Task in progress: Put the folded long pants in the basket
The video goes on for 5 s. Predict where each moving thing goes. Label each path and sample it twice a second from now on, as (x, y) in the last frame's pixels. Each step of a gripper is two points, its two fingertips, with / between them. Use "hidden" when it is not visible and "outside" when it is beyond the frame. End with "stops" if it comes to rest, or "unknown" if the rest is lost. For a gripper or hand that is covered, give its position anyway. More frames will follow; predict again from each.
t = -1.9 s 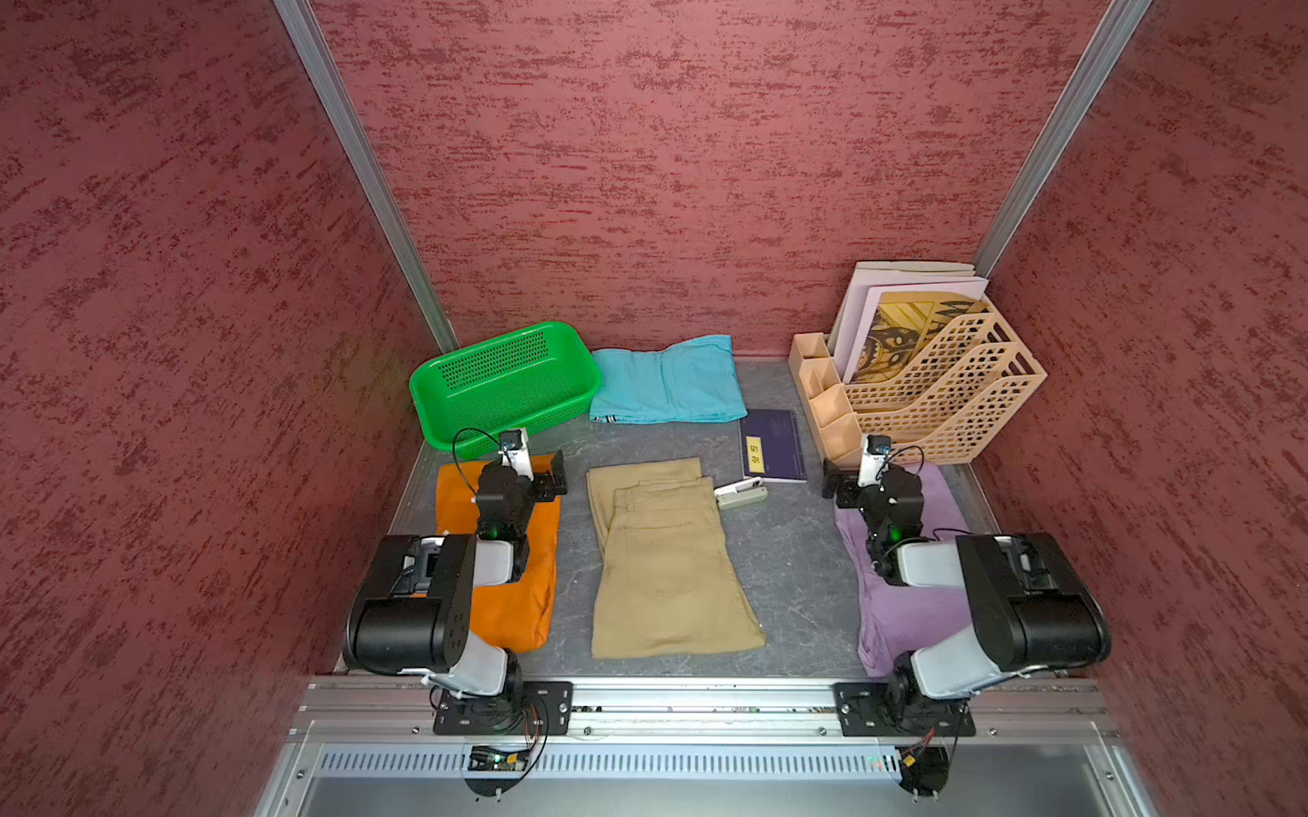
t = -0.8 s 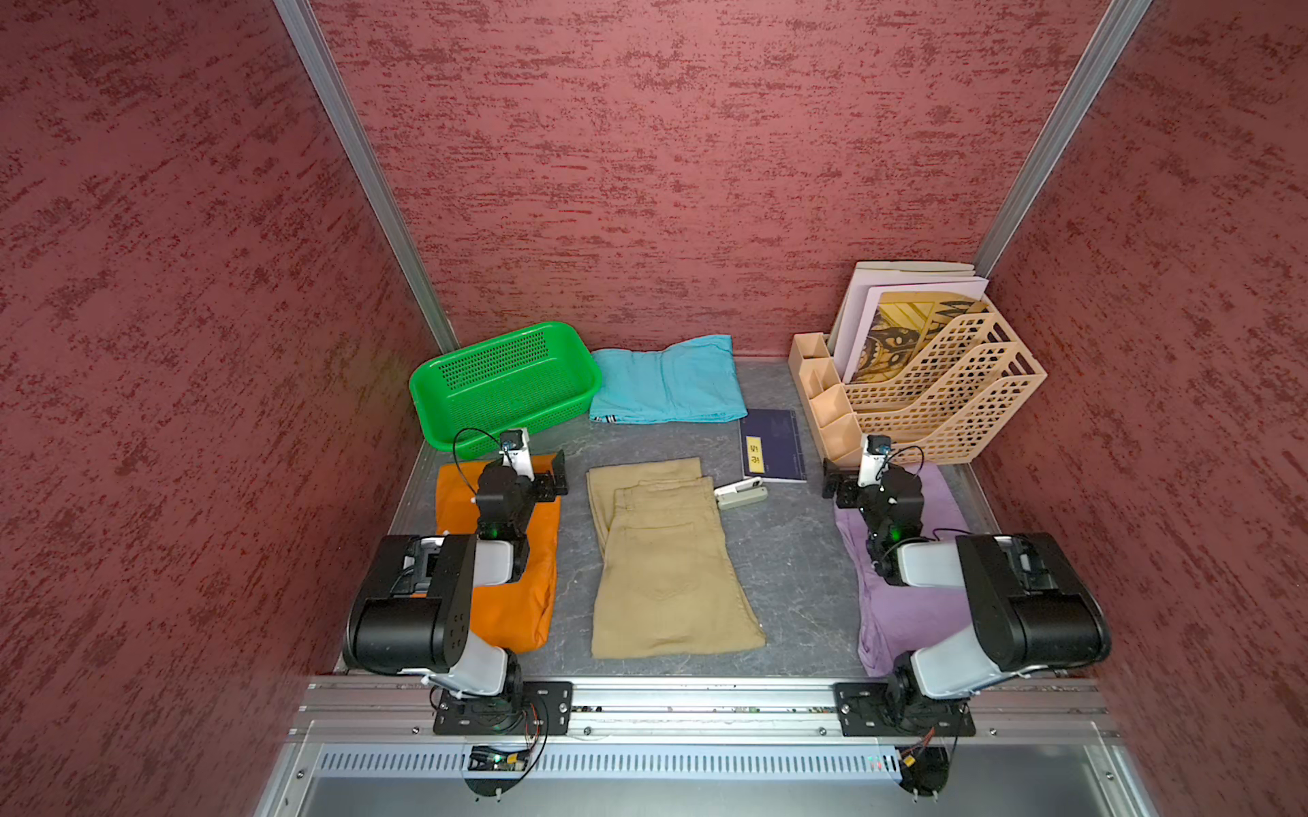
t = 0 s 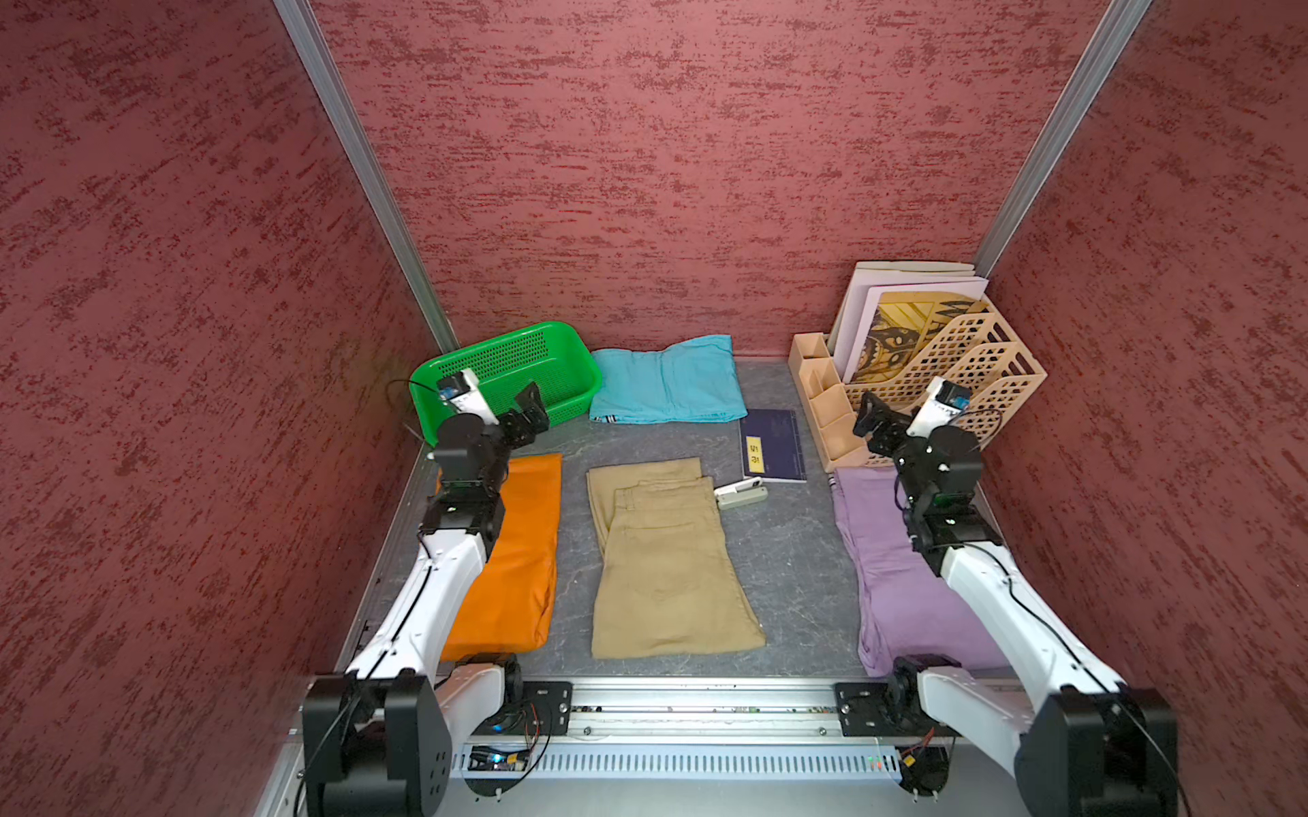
folded khaki pants: (668, 564) (668, 564) (678, 560) (721, 545) (736, 545) (736, 545) (736, 545) (725, 543) (708, 539) (702, 538) (679, 507)
robot's left gripper: (487, 405)/(533, 386) (560, 472)/(599, 452) (581, 490)/(622, 474) (600, 481)/(645, 470) (626, 490)/(664, 480) (647, 502)/(678, 495) (665, 510)/(687, 508) (666, 511)/(670, 511) (629, 519)/(634, 518) (628, 519)/(633, 518) (608, 499)/(614, 497)
robot's right gripper: (863, 395)/(910, 411) (716, 543)/(743, 548) (690, 583)/(694, 584) (769, 526)/(781, 528) (773, 522)/(791, 526) (775, 531)/(793, 535) (775, 534)/(793, 538) (775, 537)/(798, 542) (789, 572)/(814, 580) (759, 554)/(769, 560) (749, 498)/(752, 500)

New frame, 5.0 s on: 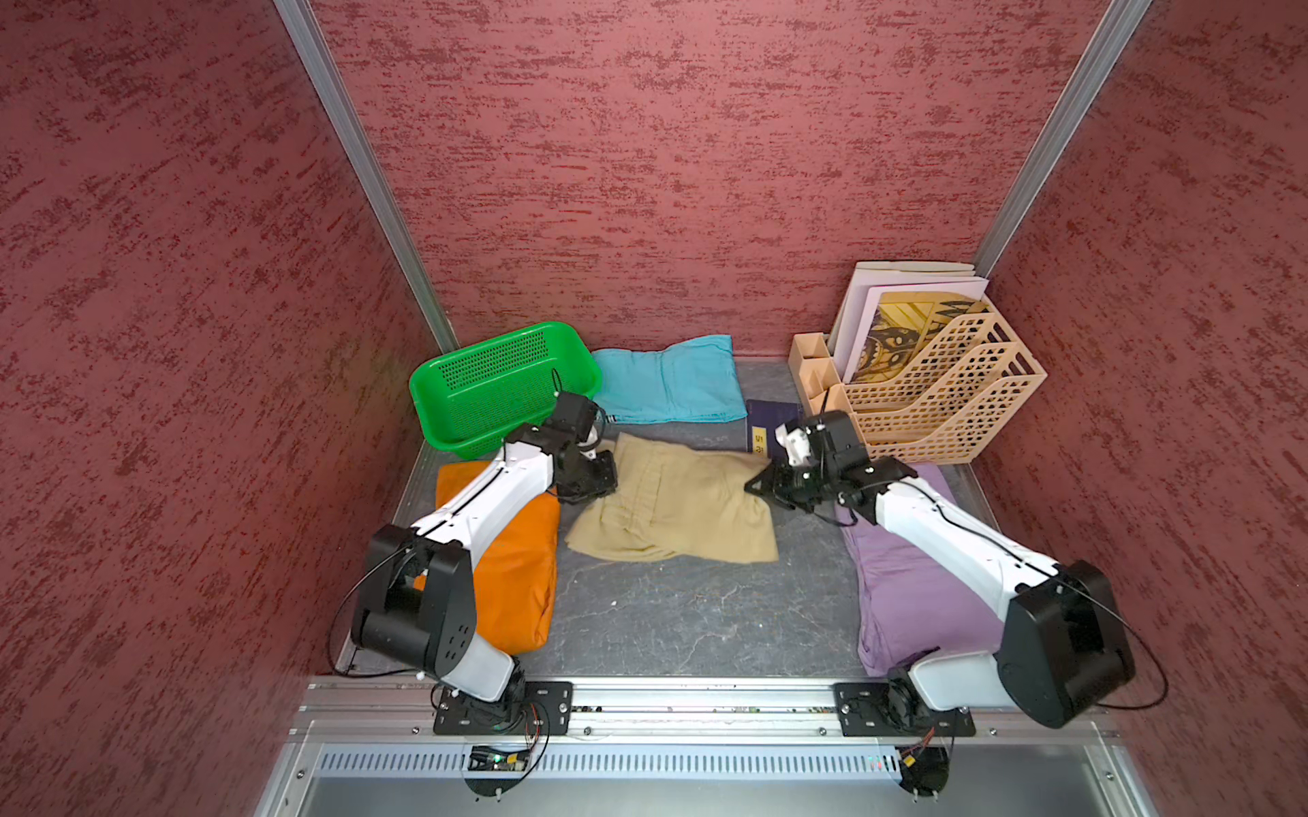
folded khaki pants: (676, 502) (591, 398) (552, 394) (571, 380) (611, 390) (655, 411) (687, 421) (605, 413) (607, 418) stops
green plastic basket: (505, 386) (505, 386) (505, 386) (505, 386) (529, 394) (571, 407) (609, 425) stops
folded teal garment: (670, 384) (670, 384) (670, 384) (670, 384) (688, 385) (718, 387) (744, 388) stops
robot's left gripper: (604, 491)/(610, 489) (513, 404)/(519, 401) (481, 402)/(485, 397) (501, 370)/(505, 366) (582, 393)/(586, 390) (654, 433)/(658, 431) (664, 431)/(668, 430) (546, 404)/(551, 401) (550, 414)/(555, 411) (552, 426)/(557, 423) (536, 432)/(557, 422)
robot's right gripper: (747, 488)/(751, 489) (667, 367)/(670, 368) (622, 353)/(624, 354) (620, 344)/(622, 345) (650, 370)/(652, 372) (706, 388)/(708, 390) (726, 384)/(728, 385) (674, 387)/(676, 388) (675, 405)/(678, 406) (673, 416)/(677, 418) (669, 416)/(677, 419)

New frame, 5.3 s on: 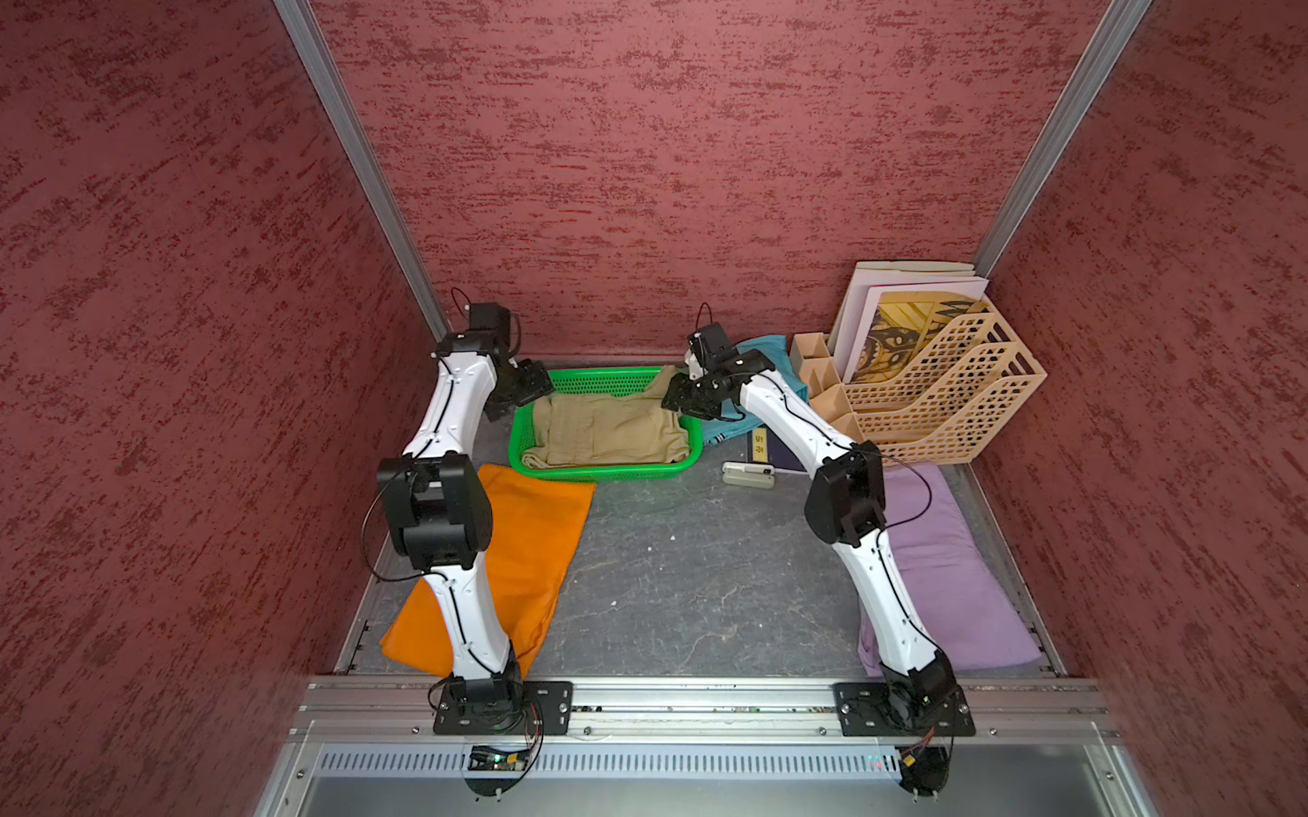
folded orange pants: (497, 574) (497, 574) (497, 574) (514, 578) (587, 588) (668, 592) (668, 592) (677, 586) (696, 572) (707, 570) (712, 564)
robot's left gripper: (509, 410)/(547, 392) (532, 482)/(565, 464) (549, 563)/(589, 551) (548, 571)/(561, 568) (646, 599)/(651, 601) (680, 609)/(713, 631) (588, 553)/(626, 542) (553, 575)/(590, 555) (516, 566)/(545, 535) (576, 592)/(602, 567) (597, 594)/(624, 573)
robot's right gripper: (667, 402)/(687, 408) (688, 428)/(710, 431) (659, 552)/(681, 550) (671, 541)/(693, 540) (726, 512)/(749, 517) (731, 512)/(757, 518) (730, 529)/(758, 534) (732, 533)/(745, 535) (770, 520)/(773, 521) (775, 515)/(795, 526) (779, 530)/(781, 531)

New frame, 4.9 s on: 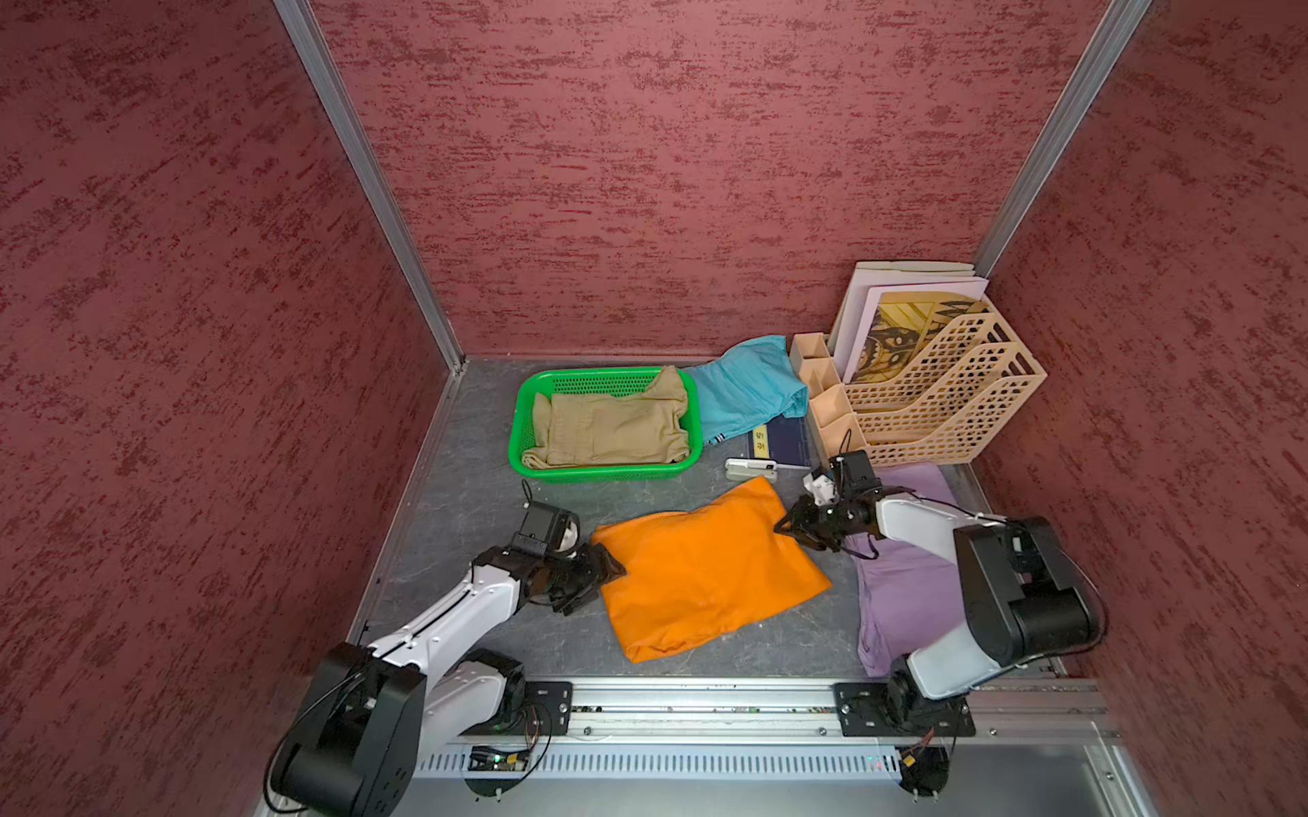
folded orange pants: (707, 570) (726, 547) (726, 558) (665, 565) (627, 572) (627, 572) (626, 572) (623, 572) (621, 572) (640, 573) (734, 549)
white stapler: (750, 470) (750, 470) (750, 470) (719, 465) (715, 464) (715, 464) (715, 464) (715, 464) (715, 464) (715, 464) hidden
robot's left gripper: (598, 595)/(624, 573) (590, 597)/(618, 576) (587, 583)/(617, 563) (609, 551)/(643, 536) (684, 549)/(729, 551) (696, 557)/(734, 566) (682, 564)/(717, 570) (684, 567)/(689, 568) (686, 565)/(693, 564) (695, 567)/(701, 566) (773, 521)/(778, 520)
robot's right gripper: (774, 530)/(783, 536) (785, 492)/(788, 494) (790, 528)/(815, 541) (726, 542)/(746, 554) (785, 512)/(810, 529) (795, 518)/(819, 536) (794, 519)/(817, 537) (793, 518)/(817, 536) (793, 518)/(817, 536) (787, 523)/(808, 541) (795, 510)/(814, 529)

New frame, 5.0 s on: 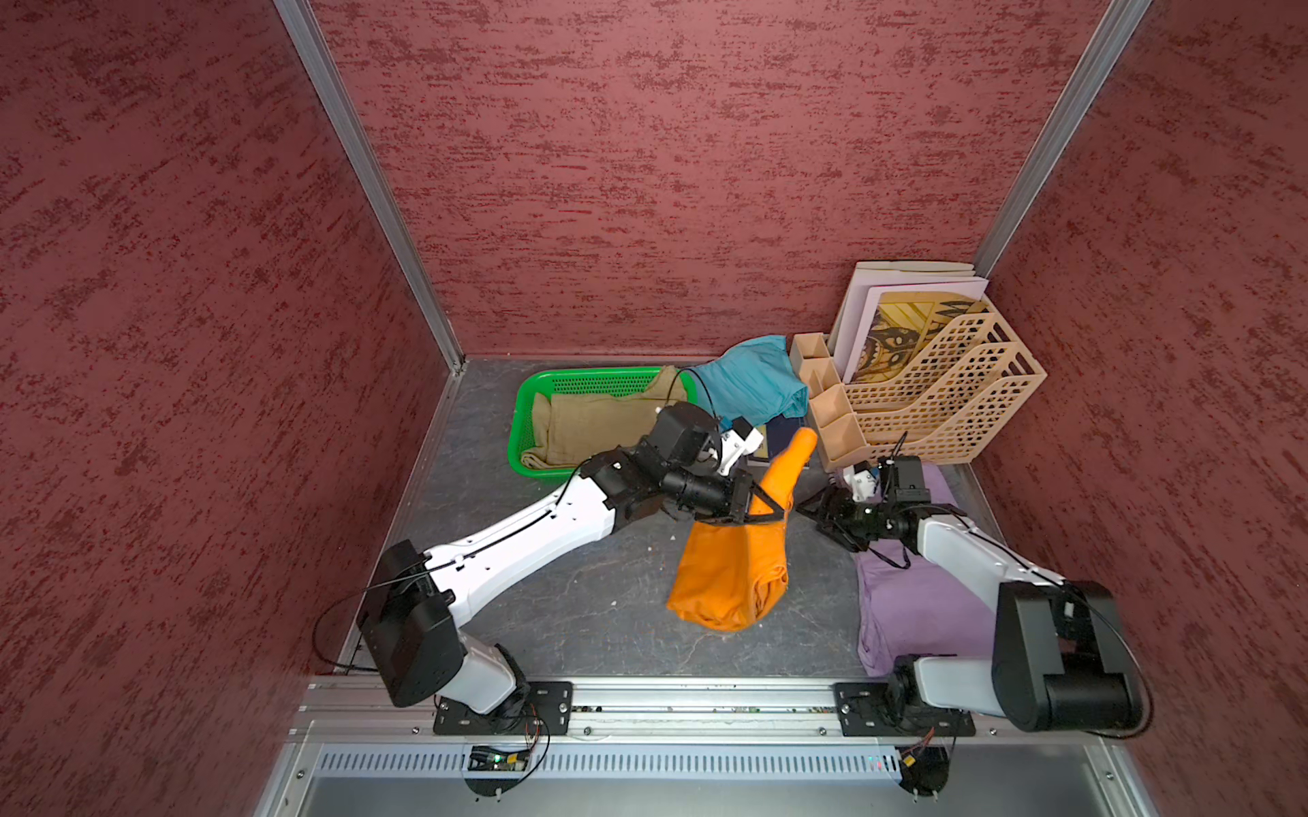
folded orange pants: (740, 547) (699, 530) (691, 556) (685, 539) (667, 470) (625, 420) (609, 420) (608, 425) (603, 425) stops
robot's left gripper: (774, 515)/(780, 514) (627, 538)/(630, 534) (623, 560)/(626, 556) (615, 551)/(619, 547) (587, 456)/(591, 451) (553, 412)/(555, 407) (544, 407)/(546, 402) (533, 423)/(546, 400) (480, 406)/(504, 382) (624, 435)/(644, 425) (632, 444)/(652, 435)
robot's right gripper: (797, 508)/(816, 527) (803, 498)/(822, 517) (755, 522)/(773, 537) (751, 527)/(753, 528) (748, 435)/(750, 436) (684, 394)/(686, 396) (673, 393)/(675, 394) (680, 400)/(682, 401) (678, 399)/(683, 402) (698, 393)/(726, 404) (666, 419)/(693, 430)

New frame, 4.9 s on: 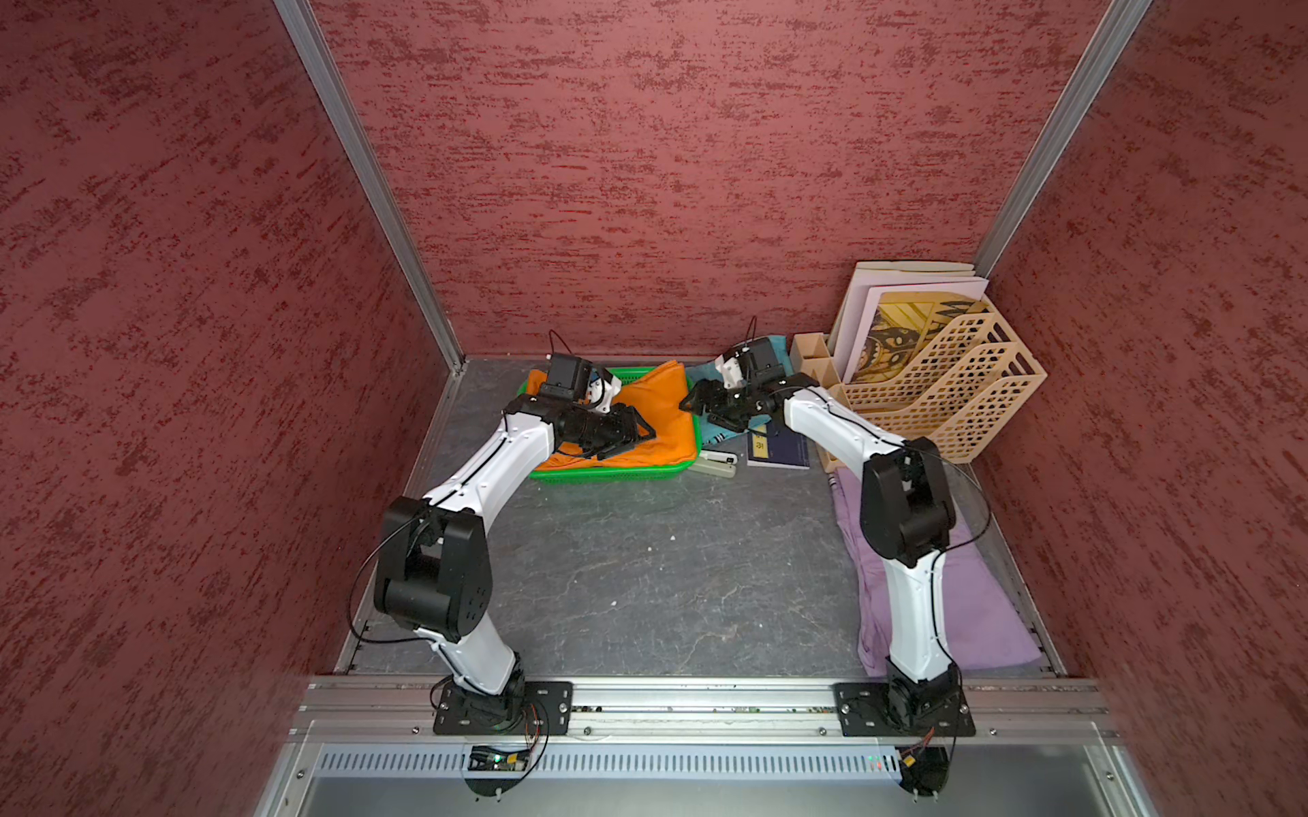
folded orange pants: (607, 423) (560, 419) (531, 420) (523, 421) (523, 421) (523, 421) (518, 421) (510, 421) (498, 424) stops
green plastic basket: (605, 423) (564, 419) (543, 420) (537, 421) (537, 421) (537, 421) (530, 421) (525, 421) (512, 422) stops
folded teal garment: (744, 388) (740, 390) (735, 390) (734, 390) (734, 390) (732, 390) (721, 392) (705, 399) (695, 405) stops
robot's left gripper: (634, 444)/(654, 434) (624, 441)/(644, 431) (648, 438)/(674, 425) (686, 432)/(712, 418) (678, 430)/(701, 417) (690, 423)/(691, 422) (661, 416)/(663, 416) (643, 420)/(644, 420) (626, 428)/(627, 428) stops
robot's right gripper: (681, 406)/(708, 418) (625, 414)/(650, 424) (683, 387)/(709, 401) (731, 402)/(755, 418) (735, 405)/(761, 420) (737, 413)/(763, 427) (740, 412)/(769, 425) (740, 391)/(770, 401) stops

